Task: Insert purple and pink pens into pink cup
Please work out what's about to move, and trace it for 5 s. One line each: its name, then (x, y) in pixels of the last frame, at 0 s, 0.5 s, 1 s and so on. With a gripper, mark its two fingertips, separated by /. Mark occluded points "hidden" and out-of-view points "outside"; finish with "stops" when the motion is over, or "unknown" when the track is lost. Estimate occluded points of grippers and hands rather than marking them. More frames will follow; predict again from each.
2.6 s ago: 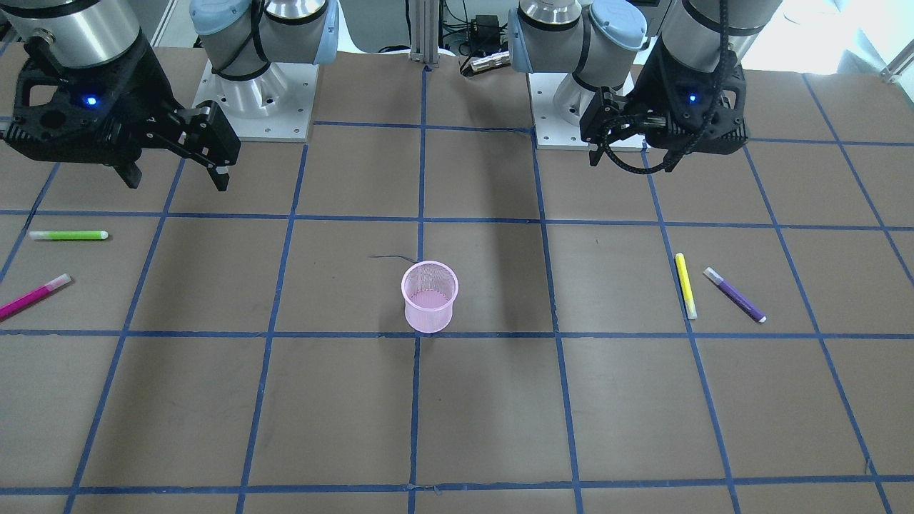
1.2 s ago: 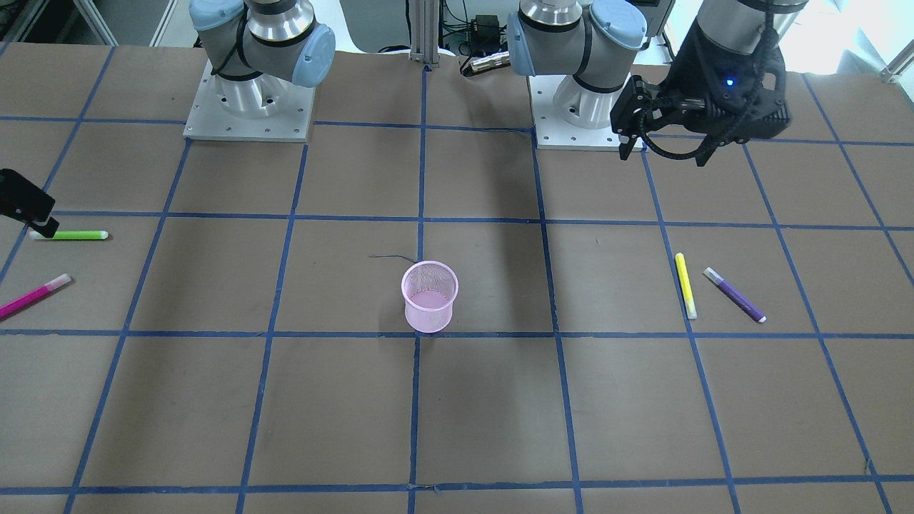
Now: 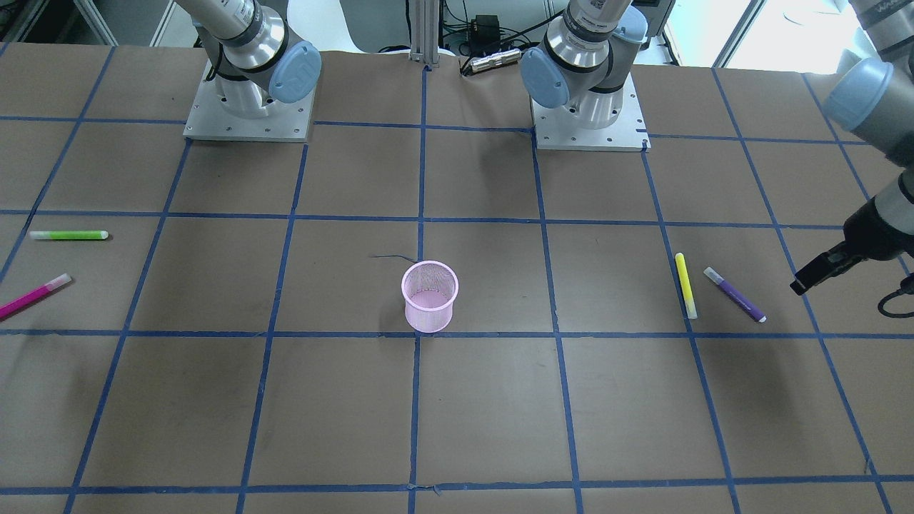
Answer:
pink pen: (33, 297) (33, 297) (33, 297) (32, 296) (28, 293) (60, 292) (146, 292) (232, 293) (304, 286) (375, 278) (426, 274)
purple pen: (734, 294) (734, 294) (734, 294) (734, 294) (734, 294) (740, 295) (756, 297) (772, 300) (749, 304) (724, 309) (703, 313)
robot's left gripper: (836, 269)/(796, 289) (803, 291)/(770, 313) (778, 299)/(751, 320) (766, 304)/(744, 321) (758, 309)/(745, 319) (764, 313)/(758, 317) (796, 315)/(790, 319) (782, 327)/(774, 332) (743, 335)/(734, 339) (736, 334)/(728, 338) (728, 337)/(718, 341)
robot's right gripper: outside outside (4, 326)/outside (5, 325)/outside (2, 321)/outside outside (118, 320)/(106, 317) (292, 300)/(278, 297) (417, 284)/(405, 281) (443, 282)/(431, 279) (429, 289)/(418, 285)

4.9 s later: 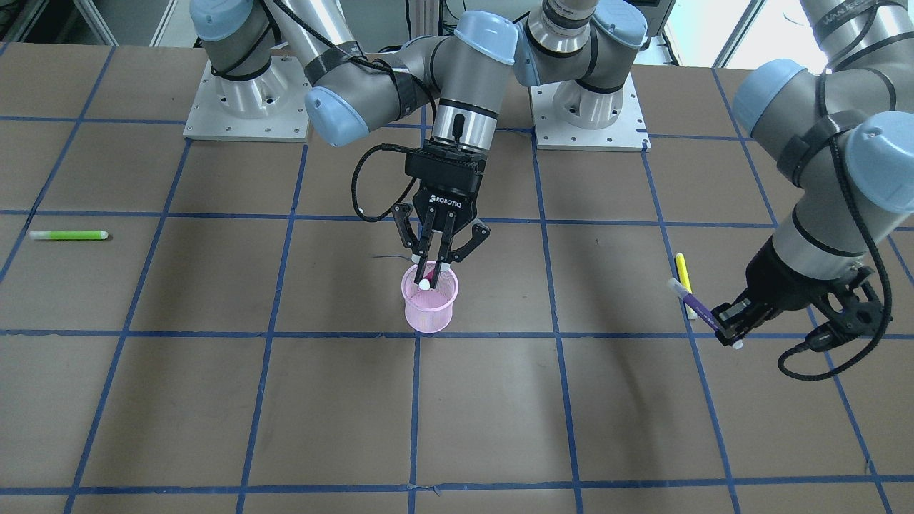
pink pen: (428, 273) (419, 278) (426, 289) (429, 292) stops
purple pen: (706, 313) (696, 314) (686, 317) (623, 310) (550, 301) (478, 293) (461, 286) (454, 280) (448, 275) (442, 284) (437, 293)
robot's left gripper: (731, 336)/(722, 340) (722, 338)/(712, 342) (709, 341)/(700, 345) (677, 340)/(668, 344) (582, 329)/(572, 334) (500, 304)/(492, 310) (484, 295)/(477, 302) (481, 287)/(474, 294) (472, 280)/(464, 287) (482, 263)/(446, 295) (529, 270)/(479, 301)
robot's right gripper: (434, 287)/(422, 284) (420, 297)/(409, 293) (421, 303)/(404, 297) (431, 310)/(378, 291) (349, 296)/(284, 279) (265, 242)/(187, 231) (213, 204)/(129, 199) (225, 178)/(143, 175) stops

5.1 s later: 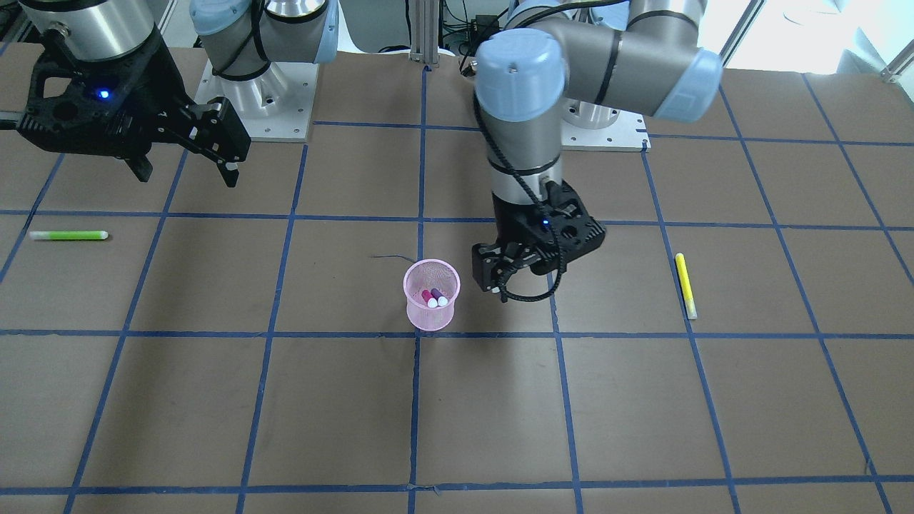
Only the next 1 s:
robot's left gripper: (556, 270)/(502, 298) (650, 245)/(585, 258) (673, 211)/(606, 213)

